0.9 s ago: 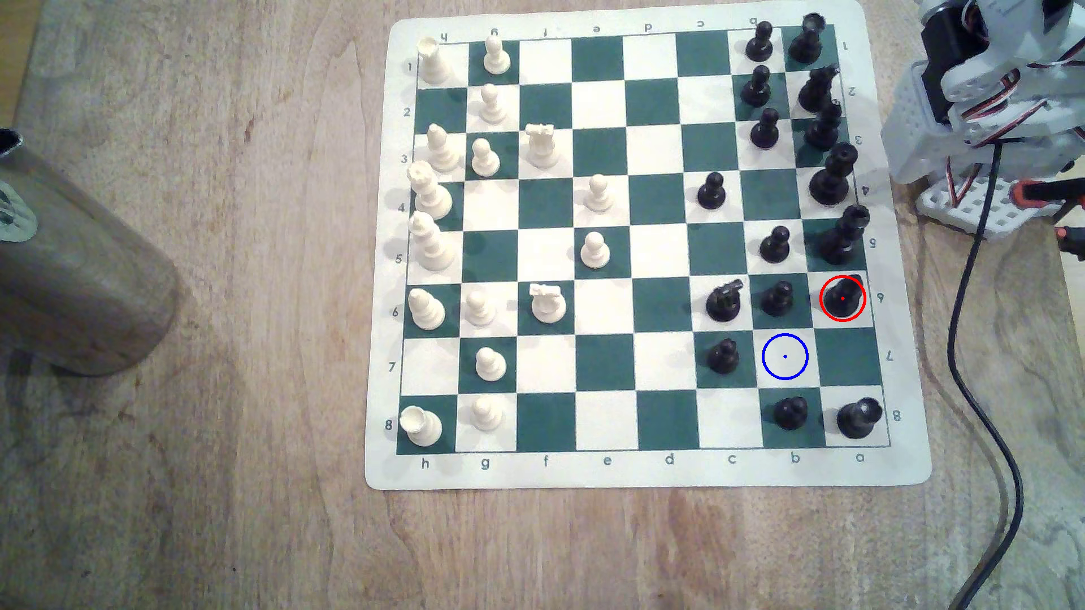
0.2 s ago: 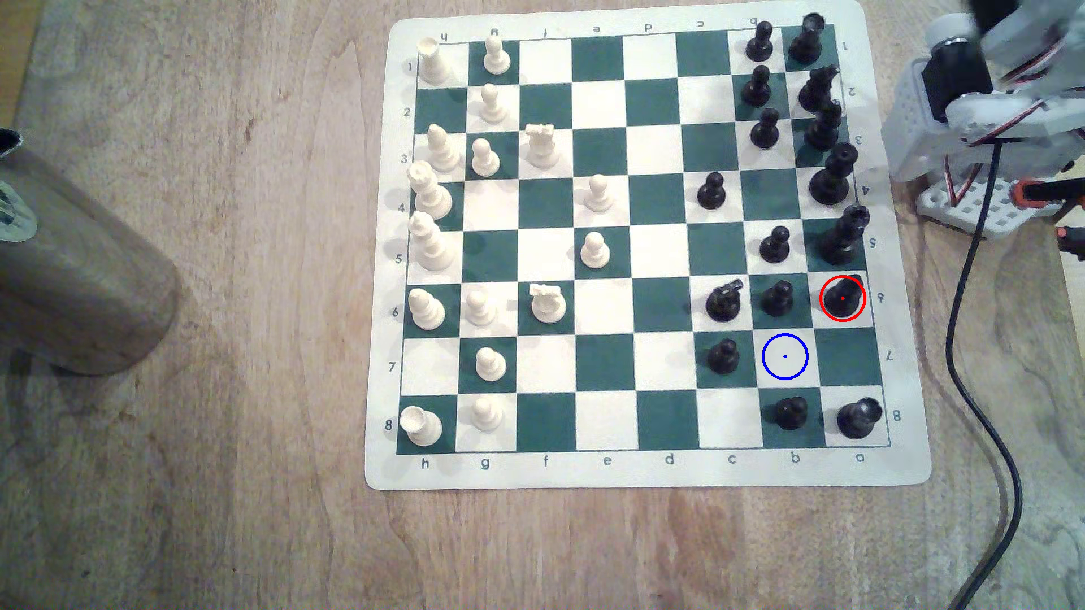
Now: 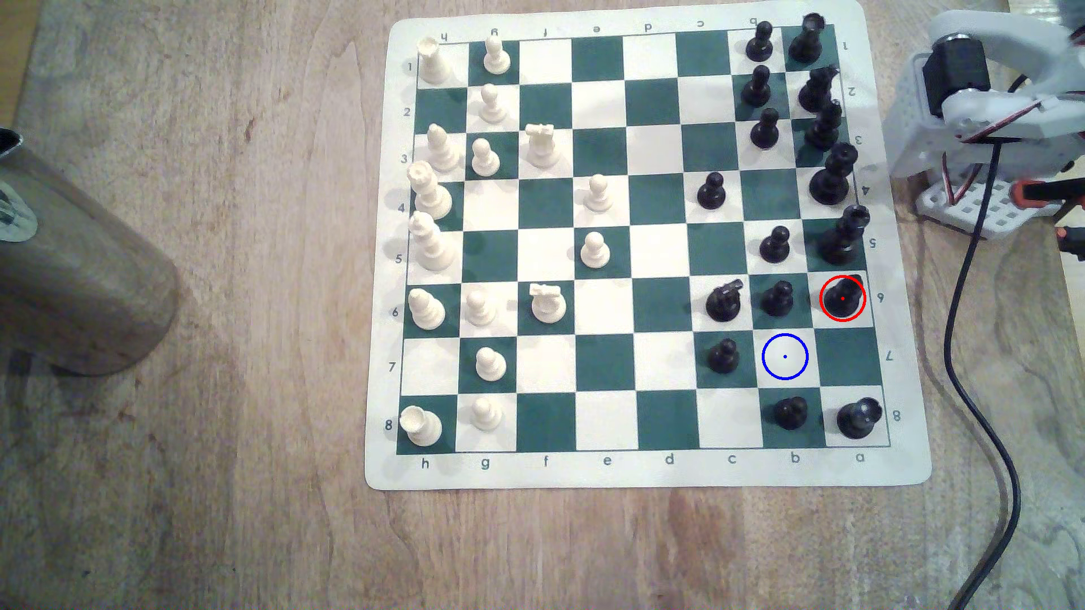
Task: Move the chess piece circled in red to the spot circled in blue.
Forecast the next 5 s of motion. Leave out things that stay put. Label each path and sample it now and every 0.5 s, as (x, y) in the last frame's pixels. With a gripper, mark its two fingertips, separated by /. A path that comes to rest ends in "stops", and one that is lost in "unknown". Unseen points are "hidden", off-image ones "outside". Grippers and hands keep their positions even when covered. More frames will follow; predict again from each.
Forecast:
gripper: outside outside (841, 148)/(815, 116) (859, 269)/(829, 249) (858, 286)/(831, 268) (855, 299)/(832, 283) (854, 302)/(833, 288) (851, 306)/(839, 297) (857, 293)/(847, 286) (846, 305)/(835, 298) (800, 349)/(789, 342)

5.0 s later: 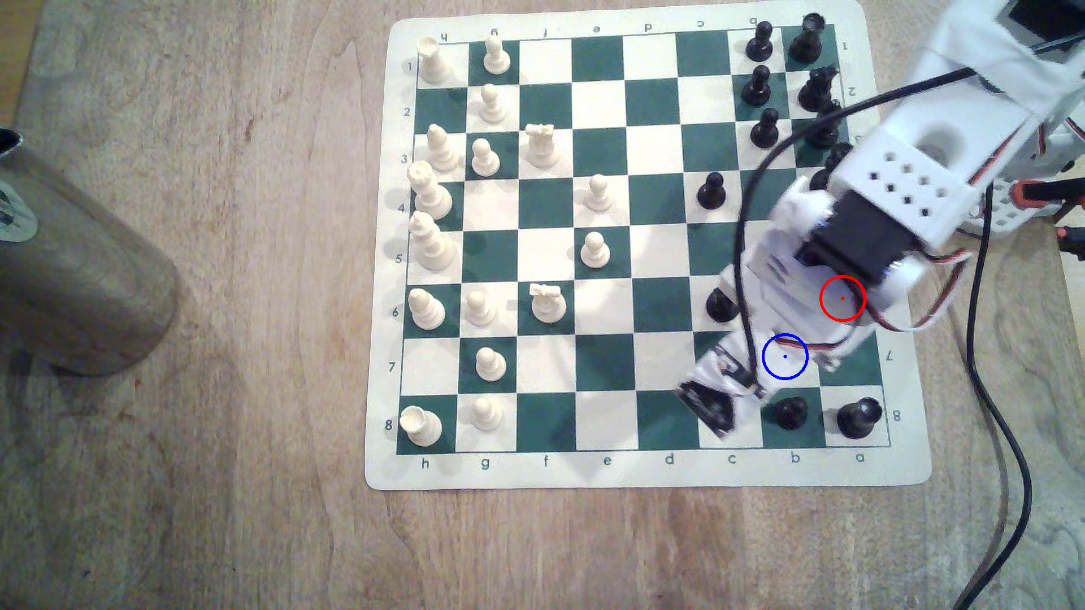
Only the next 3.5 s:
gripper: (800, 349)/(789, 342) (794, 354)/(784, 347) (794, 354)/(784, 347) (800, 359)/(789, 351) (808, 361)/(792, 351) (806, 364)/(795, 357) (800, 360)/(789, 352) (791, 367)/(763, 347)

